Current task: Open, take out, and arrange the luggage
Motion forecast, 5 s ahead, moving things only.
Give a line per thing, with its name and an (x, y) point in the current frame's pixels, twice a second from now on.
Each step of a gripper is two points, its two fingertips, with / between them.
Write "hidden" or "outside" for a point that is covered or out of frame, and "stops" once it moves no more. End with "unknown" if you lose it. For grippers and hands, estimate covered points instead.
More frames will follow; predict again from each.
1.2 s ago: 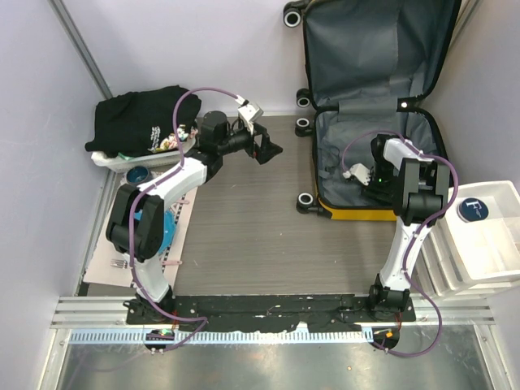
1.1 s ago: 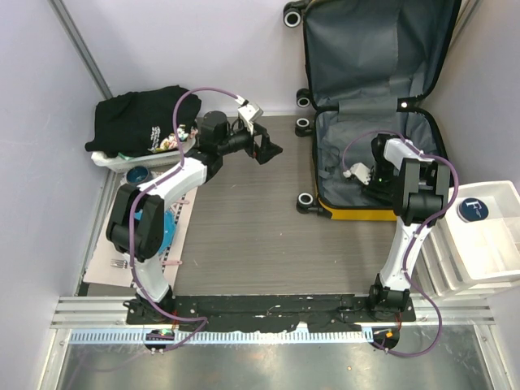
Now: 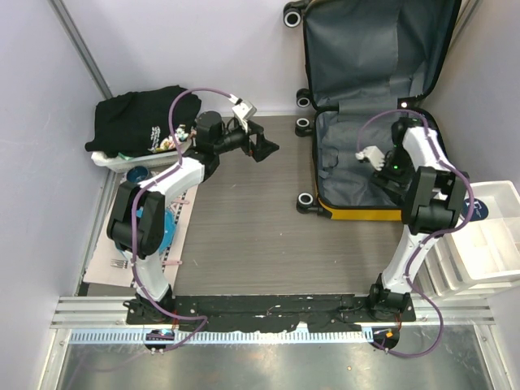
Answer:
robot's left gripper: (263, 129)/(278, 146) (259, 127)/(274, 142) (259, 127)/(274, 142) (260, 127)/(274, 142) (260, 129)/(274, 144) (265, 134)/(278, 151) (278, 142)/(289, 164) (284, 151)/(294, 174) (292, 151)/(301, 175) stops
robot's right gripper: (395, 203)/(402, 190) (410, 203)/(419, 188) (401, 204)/(408, 195) (397, 171)/(406, 162) (373, 163)/(382, 156) (408, 164)/(424, 155) (424, 202)/(443, 196) (431, 199)/(451, 196) (449, 211)/(470, 211) (451, 210)/(471, 210) (453, 188)/(482, 188)

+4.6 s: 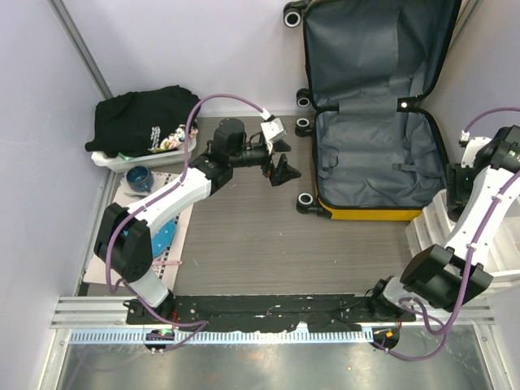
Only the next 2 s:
robot's left gripper: (292, 150)/(302, 174) (290, 149)/(301, 172) (264, 126)/(282, 140) (198, 150)/(224, 153) (181, 189)/(208, 192)
robot's right gripper: (449, 208)/(472, 209) (454, 181)/(482, 181) (391, 147)/(414, 142) (333, 146)/(354, 143) (331, 167)/(351, 164)

